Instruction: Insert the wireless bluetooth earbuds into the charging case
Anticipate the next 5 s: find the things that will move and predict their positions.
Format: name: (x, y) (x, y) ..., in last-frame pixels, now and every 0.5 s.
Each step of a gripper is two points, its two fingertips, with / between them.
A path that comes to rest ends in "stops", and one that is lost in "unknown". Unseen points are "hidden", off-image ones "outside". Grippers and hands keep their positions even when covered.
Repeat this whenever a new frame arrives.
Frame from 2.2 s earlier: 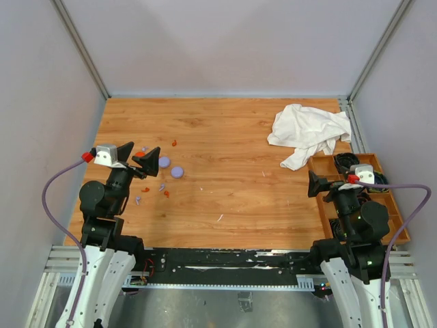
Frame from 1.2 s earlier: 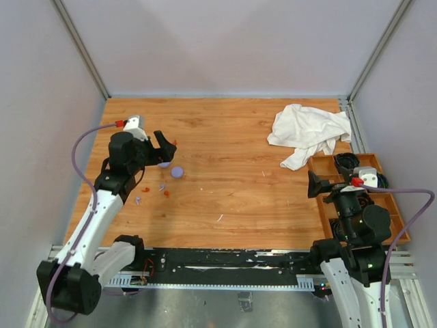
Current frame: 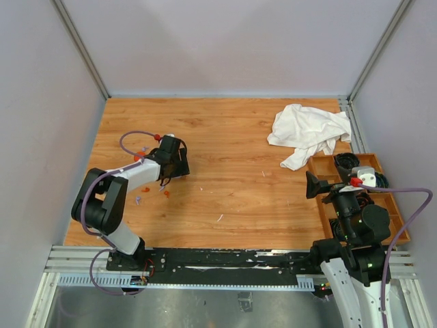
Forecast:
purple charging case: hidden (177, 172) hidden hidden hidden (237, 173) (238, 174) (238, 175) (238, 173) (237, 171) (237, 168)
robot's left gripper: (170, 174)/(186, 171) (174, 173)/(185, 171) (191, 166)/(203, 168) (210, 158)/(220, 166) (230, 163)/(234, 177) (237, 168)/(238, 181) (239, 168)/(240, 182) (240, 170)/(240, 184) (238, 167)/(240, 187) (223, 164)/(234, 186) (218, 158)/(228, 174)
robot's right gripper: (308, 170)/(338, 166) (307, 171)/(337, 166) (296, 170)/(322, 165) (278, 168)/(299, 163) (256, 174)/(270, 165) (242, 176)/(252, 165) (236, 184)/(242, 176) (238, 183)/(240, 178) (238, 181)/(240, 178) (240, 177)/(242, 173) (240, 174)/(242, 170)

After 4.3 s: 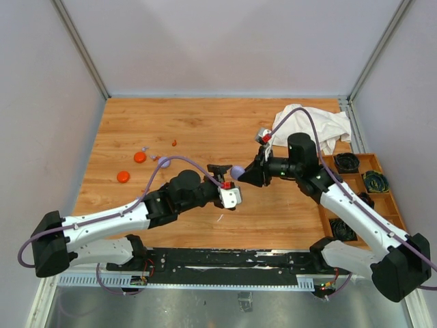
robot's left gripper: (233, 166)/(238, 190) (220, 161)/(232, 181) (226, 160)/(231, 174) (232, 164)/(231, 172) (232, 166)/(231, 170) (231, 168)/(232, 172) (233, 165)/(234, 170) (234, 171)/(235, 176) (234, 174)/(234, 179) stops
robot's right gripper: (239, 178)/(240, 174) (240, 176)/(243, 172) (239, 172)/(240, 168) (237, 171)/(238, 166) (234, 174)/(235, 169) (234, 177)/(234, 171) (238, 184)/(239, 172) (237, 187)/(238, 177) stops

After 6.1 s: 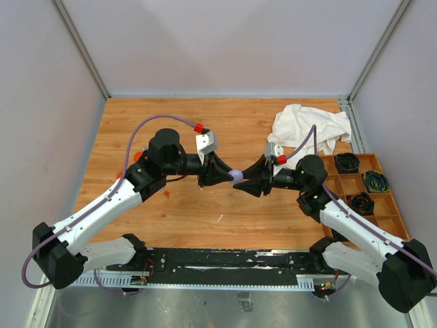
robot's left gripper: (233, 173)/(234, 178) (233, 173)/(234, 178) (231, 169)/(234, 182) (229, 165)/(234, 180) (227, 161)/(233, 176) (220, 152)/(231, 168) (196, 153)/(217, 159) (157, 180)/(179, 171) (134, 195)/(150, 181) (131, 199)/(145, 186) (137, 198)/(145, 191)
robot's right gripper: (233, 186)/(234, 177) (233, 184)/(233, 178) (233, 185)/(233, 179) (233, 185)/(233, 179) (233, 185)/(234, 179) (233, 186)/(234, 180) (235, 186)/(236, 180) (236, 188)/(238, 183) (234, 190)/(236, 184) stops

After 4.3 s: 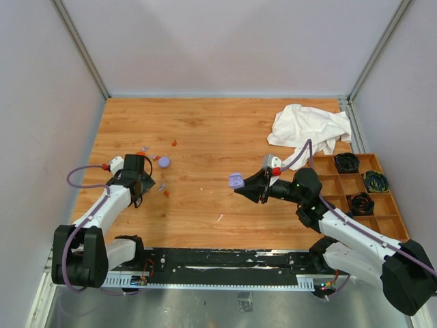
purple charging case: (236, 180) (235, 182) (234, 184) (234, 183) (234, 183) (235, 182) (238, 176) (241, 169) (244, 164) (246, 161) (247, 161)
purple earbud: hidden hidden hidden (147, 197) (147, 197) hidden hidden (220, 154) (226, 153) (236, 153) (241, 156)
robot's left gripper: (131, 198)/(146, 185) (135, 199)/(145, 190) (141, 198)/(148, 191) (141, 197)/(147, 192) (143, 196)/(146, 193) (157, 183)/(161, 181) (191, 161)/(194, 160) (212, 149)/(215, 148) (224, 146)/(227, 146) (234, 152)/(237, 152) (238, 154)/(242, 155)
robot's right gripper: (235, 189)/(236, 184) (234, 190)/(236, 185) (233, 193)/(234, 187) (233, 192)/(235, 187) (233, 192)/(235, 187) (233, 192)/(235, 186) (236, 185)/(238, 179) (239, 176)/(242, 170) (240, 169)/(244, 164) stops

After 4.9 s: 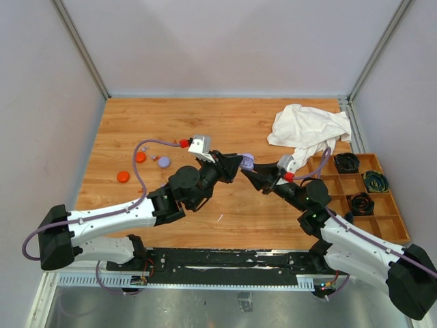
purple earbud: (241, 156) (243, 158) (246, 161) (246, 164) (246, 167) stops
purple earbud: (162, 187) (162, 187) (162, 187) (162, 187) hidden (162, 187) hidden hidden hidden hidden (178, 187)
robot's left gripper: (238, 154)/(242, 155) (241, 156)/(244, 157) (238, 157)/(247, 159) (226, 156)/(240, 158) (188, 164)/(204, 161) (162, 177)/(175, 172) (157, 188)/(167, 184) (161, 186)/(165, 185) (169, 186)/(172, 184) (174, 185)/(181, 181) (172, 188)/(180, 185)

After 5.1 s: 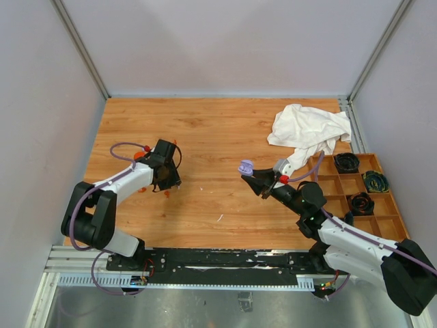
purple earbud: (178, 187) (178, 185) (177, 186) (178, 185) hidden hidden hidden (244, 160) (249, 163) hidden hidden
robot's left gripper: (170, 186)/(178, 183) (173, 183)/(179, 180) (173, 184)/(178, 182) (175, 183)/(179, 182) (195, 167)/(199, 166) (216, 158)/(220, 158) (227, 155)/(231, 156) (243, 157)/(246, 158) (248, 160)/(251, 162) stops

